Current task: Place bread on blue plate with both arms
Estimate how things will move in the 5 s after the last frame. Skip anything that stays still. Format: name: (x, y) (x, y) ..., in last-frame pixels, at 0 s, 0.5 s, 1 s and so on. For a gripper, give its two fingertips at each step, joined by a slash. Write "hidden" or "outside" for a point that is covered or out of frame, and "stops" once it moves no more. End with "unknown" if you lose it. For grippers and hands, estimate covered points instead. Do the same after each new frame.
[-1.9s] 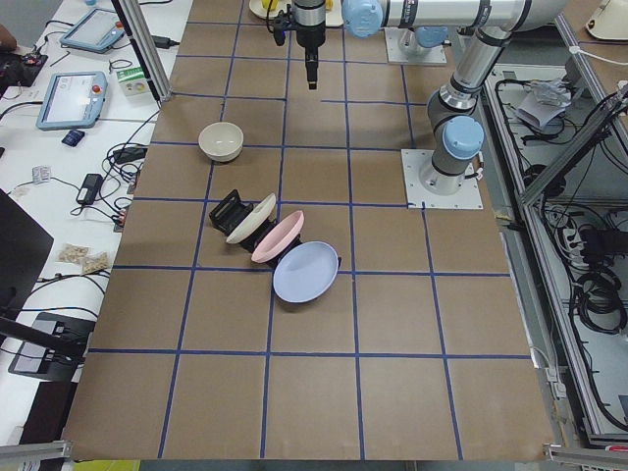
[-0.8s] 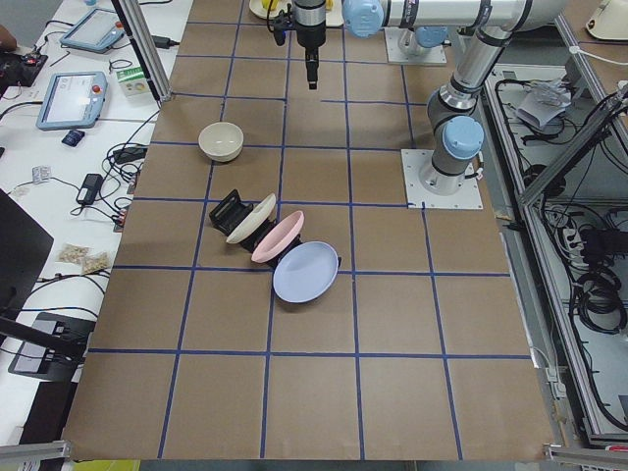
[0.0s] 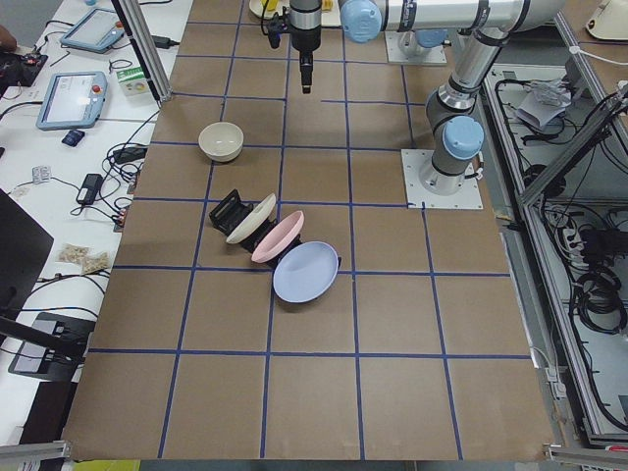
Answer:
robot's left gripper: (307, 93)/(306, 73) (305, 103)/(302, 82) (303, 113)/(296, 91) (309, 146)/(302, 121) (322, 199)/(315, 170) (322, 256)/(318, 223) (318, 291)/(313, 257) (312, 302)/(306, 269) (312, 308)/(304, 277) (315, 311)/(306, 280) (317, 310)/(308, 283)

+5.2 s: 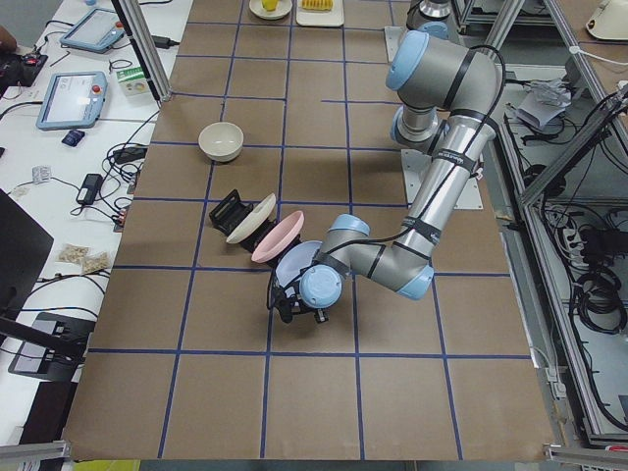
blue plate: (305, 271) (302, 268) (298, 265) (298, 261) (323, 262) (331, 240) (303, 171) (277, 109) (273, 84) (271, 67) (279, 80)
robot's left gripper: (315, 307)/(308, 287) (311, 300)/(309, 292) (300, 296)/(300, 296) (298, 292)/(298, 292) (328, 300)/(328, 300) (343, 274)/(343, 274) (318, 206)/(318, 206) (274, 131)/(274, 131) (258, 89)/(258, 89) (268, 88)/(268, 88) (276, 97)/(276, 97)

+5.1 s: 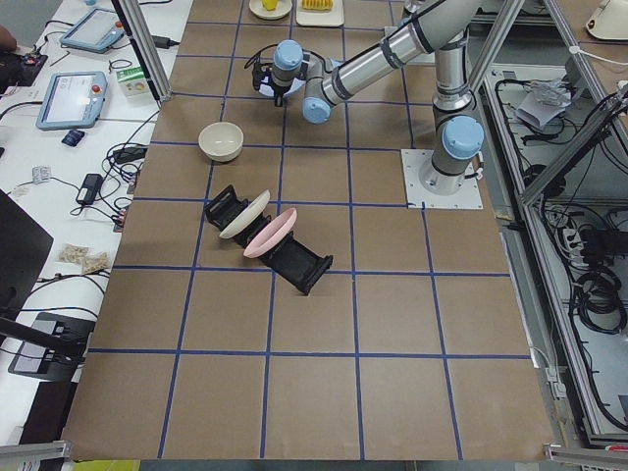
yellow ridged bread: (317, 3) (317, 3) (317, 3) (317, 3) (317, 3) hidden hidden hidden hidden hidden (287, 78)
robot's left gripper: (277, 99)/(277, 99) (281, 104)/(281, 104) (279, 107)/(279, 105) (271, 116)/(273, 95) (266, 115)/(267, 96) (274, 97)/(274, 78) (292, 86)/(291, 67) (303, 86)/(305, 67) stops
robot's right gripper: outside outside (312, 1)/outside (313, 8)/outside (314, 12)/(312, 4) (315, 2)/outside outside (299, 9)/(299, 7) (289, 49)/(289, 47) (285, 78)/(285, 76) (286, 88)/(286, 85)

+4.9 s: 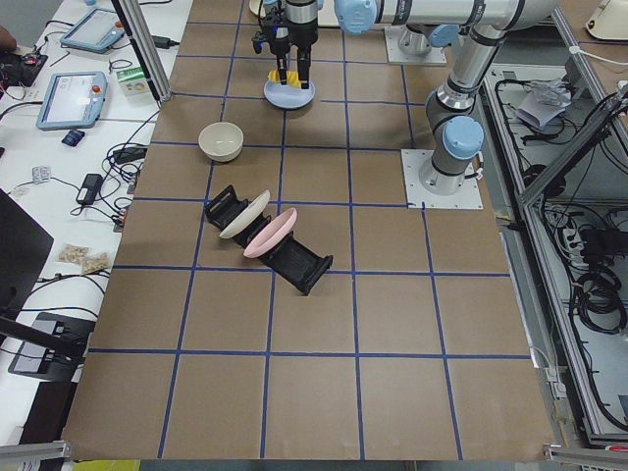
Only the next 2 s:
yellow ridged bread: (286, 78) (288, 86) (290, 94) stops
robot's right gripper: (285, 87)/(285, 85) (282, 81)/(282, 70) (272, 38)/(274, 26) outside outside

